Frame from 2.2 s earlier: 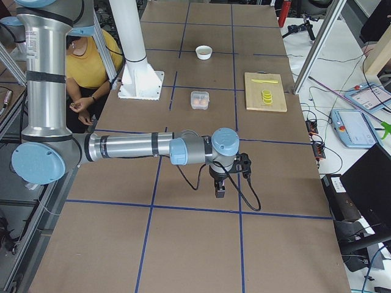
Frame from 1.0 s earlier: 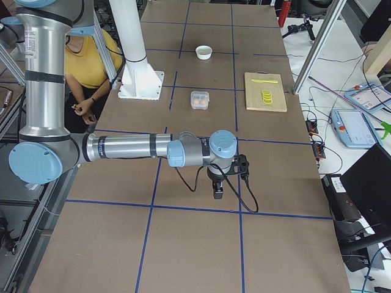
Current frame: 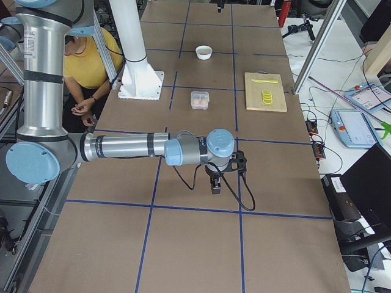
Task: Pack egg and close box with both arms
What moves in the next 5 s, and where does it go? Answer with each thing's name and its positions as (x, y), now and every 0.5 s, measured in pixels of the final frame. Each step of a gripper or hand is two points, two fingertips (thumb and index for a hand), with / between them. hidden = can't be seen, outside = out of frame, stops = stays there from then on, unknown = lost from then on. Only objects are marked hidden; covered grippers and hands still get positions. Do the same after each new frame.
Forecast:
robot's left gripper: (221, 9)/(218, 13) (209, 30)/(208, 32) (203, 43)/(202, 45) (203, 47)/(201, 49) (203, 50)/(202, 52) (203, 51)/(202, 53) (202, 52)/(201, 54) stops

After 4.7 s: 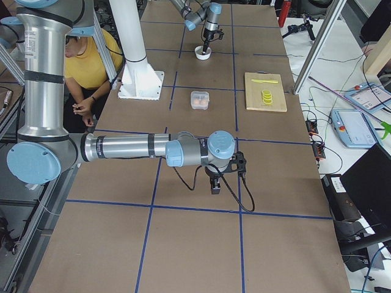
brown egg: (203, 53) (203, 51) (202, 50) (201, 52) (199, 65) (198, 78) (197, 88) (197, 90) (197, 92) (197, 94) (197, 96)
robot's left gripper: (203, 55)/(202, 57) (202, 55)/(201, 57) (202, 52)/(201, 54) (201, 50)/(200, 52) (205, 61)/(204, 62) (200, 76)/(199, 78) (197, 89)/(196, 91) stops

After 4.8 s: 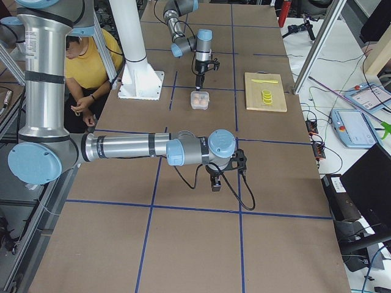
human hand on the left: (94, 122)/(92, 126) outside outside outside (93, 122)/(92, 125) (88, 119)/(87, 123) (83, 116)/(83, 121) (82, 116)/(81, 121) (80, 115)/(80, 120) (81, 118)/(80, 123) (81, 121)/(81, 127)
human hand on the right: (72, 107)/(75, 114) outside outside outside (72, 105)/(70, 109) (76, 109)/(75, 114) (79, 112)/(79, 118) (79, 113)/(80, 119) (80, 113)/(80, 119) (81, 114)/(81, 121) (81, 115)/(82, 122)
robot's left gripper: (199, 90)/(197, 93) (202, 86)/(199, 90) (209, 70)/(206, 72) (218, 58)/(215, 60) (220, 55)/(218, 57) (223, 51)/(220, 53) (224, 41)/(220, 44) (229, 21)/(223, 25) outside/(228, 2) outside outside
robot's right gripper: (211, 165)/(213, 186) (212, 159)/(214, 178) (210, 137)/(210, 153) (201, 114)/(199, 129) (202, 89)/(198, 102) (202, 79)/(198, 91) (202, 94)/(198, 107) (210, 119)/(208, 135) (218, 154)/(218, 173) (213, 169)/(215, 189) (211, 171)/(213, 191)

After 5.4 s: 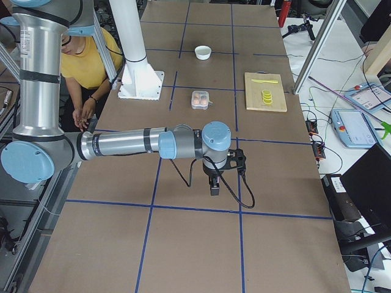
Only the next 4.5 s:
human hand on the left: (82, 123)/(82, 129) (83, 120)/(83, 125) (83, 118)/(83, 123) (81, 117)/(81, 122) (81, 118)/(82, 123) (81, 116)/(81, 121) (79, 112)/(79, 117) (78, 109)/(77, 114) (82, 113)/(79, 119) (82, 114)/(80, 121)
human hand on the right: (82, 116)/(82, 123) (83, 115)/(84, 121) (83, 114)/(84, 120) (81, 115)/(81, 121) (81, 115)/(82, 122) (80, 114)/(80, 121) (79, 112)/(78, 118) (78, 110)/(75, 116) (80, 113)/(79, 119) (81, 114)/(79, 120)

